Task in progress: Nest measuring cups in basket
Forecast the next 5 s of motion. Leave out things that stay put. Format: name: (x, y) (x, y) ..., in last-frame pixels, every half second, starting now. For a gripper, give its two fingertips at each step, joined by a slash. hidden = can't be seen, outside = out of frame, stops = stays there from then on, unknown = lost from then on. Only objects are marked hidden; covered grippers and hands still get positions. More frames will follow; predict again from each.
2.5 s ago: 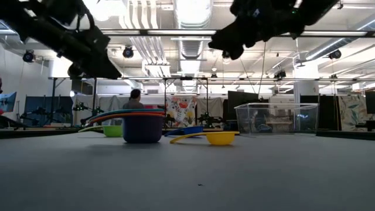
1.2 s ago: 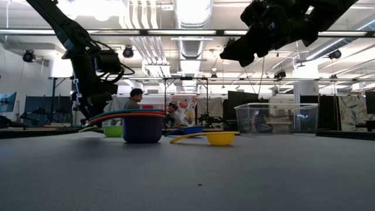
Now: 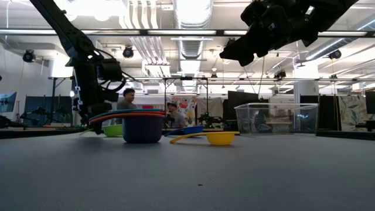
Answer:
green measuring cup: (108, 130) (110, 125) (113, 120) (124, 101) (128, 90) (132, 86) (134, 81) (134, 96) (144, 108) (155, 116) (155, 116)
nested purple, orange and teal measuring cups: (137, 125) (137, 125) (137, 125) (137, 125) (137, 125) (137, 125) (137, 125) (144, 123) (153, 124) (159, 125) (159, 125)
robot's left gripper: (94, 131)/(99, 133) (95, 135)/(98, 136) (102, 125)/(105, 126) (108, 109)/(111, 108) (110, 105)/(112, 101) (114, 101)/(116, 96) (117, 98)/(117, 93) (117, 119)/(117, 115) (127, 110)/(127, 105) (144, 90)/(143, 87) (152, 38)/(151, 30)
robot's right gripper: (224, 50)/(220, 54) (224, 50)/(220, 54) (224, 50)/(220, 54) (224, 50)/(220, 54) (223, 48)/(219, 52) (222, 49)/(219, 53) (222, 49)/(219, 53) (223, 52)/(220, 56) (223, 52)/(220, 56) (223, 54)/(220, 57) (219, 59)/(219, 62)

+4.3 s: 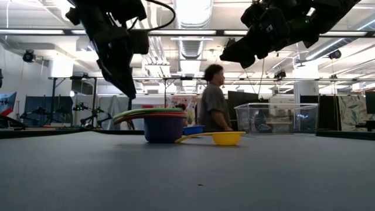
robot's left gripper: (134, 98)/(134, 94) (150, 68)/(149, 62) (149, 40)/(150, 32) (151, 55)/(155, 50) stops
robot's right gripper: (223, 52)/(220, 56) (221, 57)/(219, 60) (211, 64)/(212, 66) (194, 107)/(196, 106) (190, 123)/(192, 121) (193, 132)/(194, 131) (194, 116)/(194, 116) (200, 119)/(204, 119) (201, 120)/(205, 121) (202, 122)/(205, 123) (198, 121)/(202, 122)

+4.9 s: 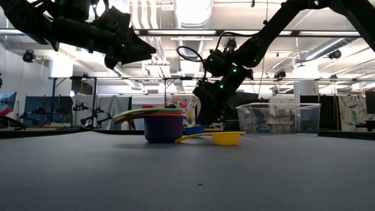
blue measuring cup: (190, 131) (190, 131) (189, 131) (190, 131) (192, 131) (191, 117) (192, 125) (192, 132) (193, 126) (187, 107) (176, 94)
robot's right gripper: (198, 121)/(201, 122) (199, 122)/(202, 122) (199, 123)/(202, 124) (201, 125)/(203, 126) (200, 123)/(200, 123) (197, 104)/(197, 104) (202, 117)/(202, 117) (197, 127)/(200, 128) (203, 129)/(203, 129) (194, 99)/(194, 99) (179, 88)/(179, 88)

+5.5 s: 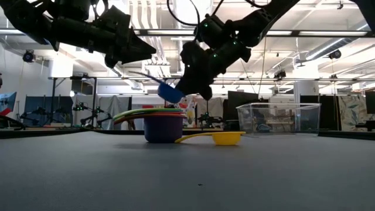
green measuring cup: (155, 116) (163, 116) stops
nested purple, orange and teal measuring cups: (159, 125) (166, 125) stops
blue measuring cup: (166, 91) (166, 104) (166, 107) (166, 111) stops
yellow measuring cup: (220, 138) (220, 138) (220, 138) (220, 138) (220, 138) (220, 138) (221, 137) (226, 135) (217, 124) (199, 107) (181, 91)
robot's right gripper: (174, 95)/(174, 95) (174, 108)/(174, 108) (174, 107)/(176, 109) (188, 84)/(189, 88) (222, 122)/(222, 124) (230, 131)/(231, 133) (231, 134)/(232, 136) (234, 137)/(234, 137) (234, 137)/(234, 137) (225, 99)/(225, 99) (191, 80)/(191, 80)

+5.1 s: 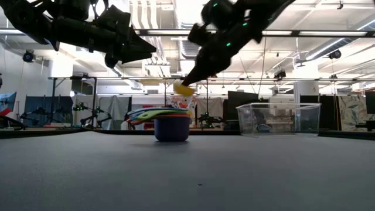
yellow measuring cup: (178, 87) (165, 108) (165, 110) (165, 110) (165, 110) (164, 110) (163, 109) (162, 109) (161, 108) (161, 108) (165, 109)
robot's left gripper: (152, 55)/(156, 50) (152, 56)/(156, 52) (152, 57)/(155, 52) (153, 76)/(156, 72) (153, 94)/(159, 91) (155, 99)/(166, 92) (147, 112)/(160, 107) (146, 101)/(158, 99) (163, 94)/(174, 92) (167, 94)/(168, 94) (174, 106)/(174, 106)
robot's right gripper: (184, 85)/(184, 85) (173, 105)/(173, 105) (178, 102)/(178, 102) (206, 75)/(205, 77) (236, 47)/(233, 51) (244, 58)/(241, 61) stops

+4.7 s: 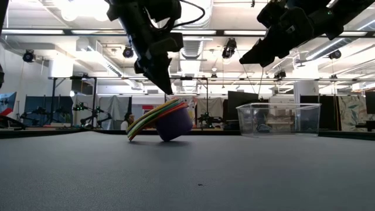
green measuring cup: (163, 114) (169, 116) (173, 117) (173, 117) (173, 117) (173, 117) (173, 117) (173, 117) (173, 117) (175, 117) (177, 117)
nested purple, orange and teal measuring cups: (169, 123) (174, 125) (176, 126) (176, 126) (176, 126) (176, 126) (176, 126) (176, 126) (177, 126) (178, 126) (180, 126)
blue measuring cup: (162, 111) (169, 113) (173, 114) (173, 114) (173, 114) (173, 114) (173, 114) (173, 113) (173, 113) (175, 113) (176, 114)
yellow measuring cup: (161, 108) (168, 110) (172, 111) (172, 111) (172, 111) (172, 111) (172, 111) (172, 111) (173, 110) (175, 111) (176, 111)
robot's left gripper: (170, 94)/(170, 94) (175, 110)/(175, 110) (173, 90)/(173, 90) (163, 95)/(169, 91) (163, 95)/(168, 92) (159, 100)/(160, 98) (157, 111)/(156, 105) (155, 118)/(155, 111) (151, 119)/(156, 110) (149, 118)/(160, 113) (153, 95)/(160, 90)
robot's right gripper: (243, 57)/(240, 59) (243, 58)/(240, 60) (243, 58)/(241, 60) (244, 58)/(241, 61) (244, 58)/(241, 61) (244, 58)/(241, 61) (244, 59)/(241, 61) (244, 59)/(241, 61) (244, 59)/(241, 61) (244, 58)/(241, 61) (233, 60)/(231, 62)

